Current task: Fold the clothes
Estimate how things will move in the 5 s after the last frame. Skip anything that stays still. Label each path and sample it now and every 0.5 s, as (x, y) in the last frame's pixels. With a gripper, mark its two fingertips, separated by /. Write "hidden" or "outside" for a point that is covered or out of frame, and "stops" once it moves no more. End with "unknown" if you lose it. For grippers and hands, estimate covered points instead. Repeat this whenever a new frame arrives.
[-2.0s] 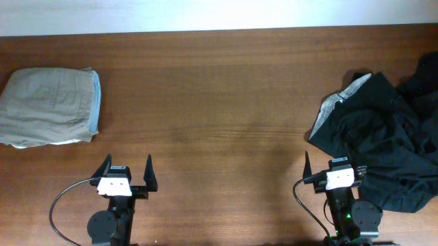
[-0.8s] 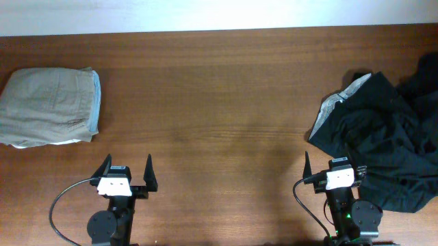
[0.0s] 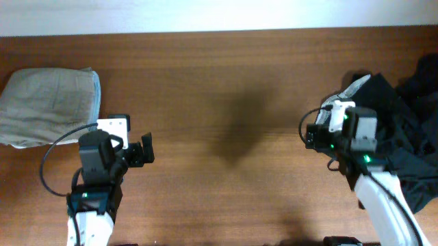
dark shorts: (381, 142) (348, 133) (306, 124) (265, 115) (249, 104) (240, 92) (251, 112) (233, 115) (219, 91) (216, 87) (250, 98)
robot's left gripper: (114, 138)/(149, 136) (120, 133)/(153, 132) (163, 142)/(188, 140) (188, 119)/(188, 119) (172, 103)/(172, 103) (156, 70)/(156, 70) (166, 108)/(166, 108) (141, 36)/(141, 36) (127, 111)/(159, 102) (139, 143)/(168, 134) (139, 143)/(168, 134)
robot's right gripper: (310, 129)/(343, 128) (327, 61)/(327, 60) (308, 84)/(346, 82) (308, 126)/(344, 128) (272, 173)/(275, 172) (340, 89)/(340, 89) (351, 106)/(352, 106) (333, 29)/(333, 29) (288, 91)/(320, 82) (242, 128)/(258, 115) (340, 61)/(365, 62)

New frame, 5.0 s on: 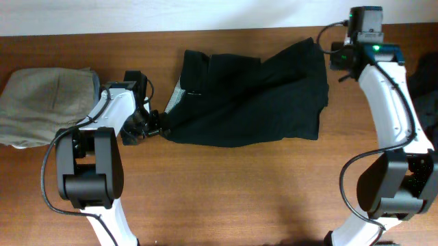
dark shorts: (250, 98) (248, 97) (249, 98) (254, 105) (255, 109) (236, 89) (264, 42) (243, 114) (238, 136) (237, 147) (237, 147)
robot's left gripper: (139, 143)/(168, 134) (139, 143)/(167, 134) (139, 143)/(168, 134) (162, 144)/(186, 132) (182, 143)/(182, 143) (120, 37)/(120, 37) (158, 33)/(158, 33) (178, 156)/(178, 156) (151, 168)/(170, 164) (160, 106)/(176, 103) (150, 93)/(165, 89)
robot's right gripper: (340, 61)/(365, 62) (291, 129)/(295, 129) (299, 131)/(327, 134) (322, 150)/(323, 150) (323, 150)/(324, 150) (396, 45)/(396, 45) (360, 33)/(360, 33) (358, 133)/(358, 134) (362, 137)/(374, 140) (270, 78)/(294, 75) (267, 77)/(292, 76)

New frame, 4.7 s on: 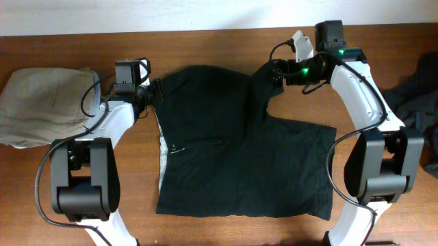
dark shorts: (237, 147) (237, 147) (237, 147) (237, 147) (242, 141) (246, 137) (246, 137) (246, 137) (245, 137) (243, 136) (242, 135)
robot's left gripper: (149, 90)/(165, 87) (150, 91)/(165, 87) (156, 88)/(159, 87) (159, 91)/(159, 91) (158, 92)/(158, 92) (142, 111)/(157, 103) (164, 178)/(186, 170) (174, 211)/(189, 198) (183, 202)/(183, 202) (170, 198)/(170, 198) (170, 197)/(170, 197)
robot's right gripper: (267, 77)/(292, 75) (267, 78)/(292, 76) (269, 79)/(290, 78) (266, 76)/(278, 77) (321, 91)/(321, 91) (340, 109)/(360, 118) (344, 134)/(367, 146) (316, 176)/(333, 196) (314, 175)/(331, 195) (312, 186)/(329, 208) (311, 191)/(318, 205)

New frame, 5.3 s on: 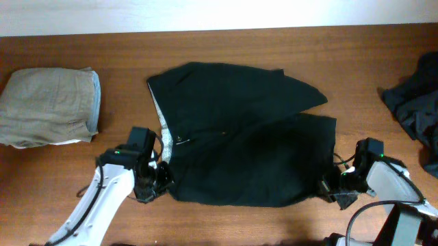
dark shorts: (242, 135) (237, 116) (233, 96) (231, 89) (233, 95) (236, 123) (212, 129) (213, 130) (223, 130) (229, 132) (235, 132)
robot's left gripper: (169, 190)/(169, 190) (150, 101)/(150, 101) (142, 76)/(146, 73) (140, 104)/(162, 89) (170, 103)/(173, 102) (167, 128)/(167, 128) (156, 109)/(156, 109) (153, 107)/(153, 107) (235, 113)/(238, 113) (179, 76)/(206, 71) (191, 113)/(200, 111)
robot's right gripper: (315, 193)/(316, 194) (336, 75)/(336, 75) (294, 51)/(310, 55) (304, 84)/(331, 95) (303, 95)/(330, 106) (275, 100)/(275, 100) (195, 142)/(195, 141) (277, 117)/(278, 117) (277, 145)/(278, 145) (290, 96)/(291, 96) (263, 157)/(263, 157)

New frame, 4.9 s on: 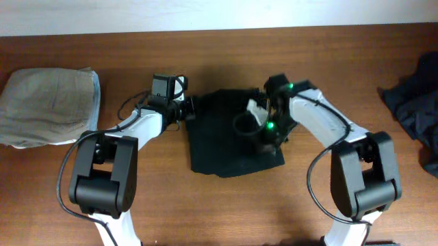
dark shorts: (233, 133) (247, 129) (256, 128) (229, 122) (158, 102) (86, 83) (78, 91) (65, 108) (60, 115) stops
robot's left gripper: (189, 107)/(203, 104) (201, 126)/(220, 121) (221, 97)/(242, 98) (243, 116)/(243, 116) (113, 64)/(113, 63) (63, 68)/(64, 68) (53, 64)/(53, 63) outside/(26, 92) (60, 111)/(91, 96) (71, 134)/(101, 118) (115, 127)/(150, 125)
robot's right gripper: (251, 153)/(251, 153) (295, 112)/(301, 112) (304, 93)/(313, 93) (305, 96)/(313, 96) (306, 97)/(314, 97) (306, 97)/(314, 97) (306, 98)/(314, 97) (306, 98)/(314, 98) (307, 100)/(314, 99) (315, 103)/(320, 104) (329, 117)/(361, 128)

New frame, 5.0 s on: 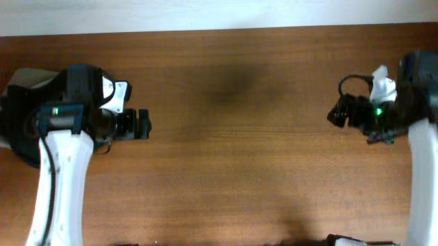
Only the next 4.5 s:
robot's left gripper: (115, 127)/(150, 125) (109, 175)/(147, 171) (110, 180)/(148, 176) (111, 181)/(148, 176) (110, 180)/(148, 176) (110, 180)/(148, 176) (115, 186)/(151, 184) (102, 153)/(142, 152) (106, 157)/(144, 156) (106, 157)/(144, 156)
robot's right gripper: (329, 117)/(361, 128) (316, 162)/(348, 169) (303, 167)/(334, 174) (316, 143)/(353, 138) (314, 149)/(352, 145) stops

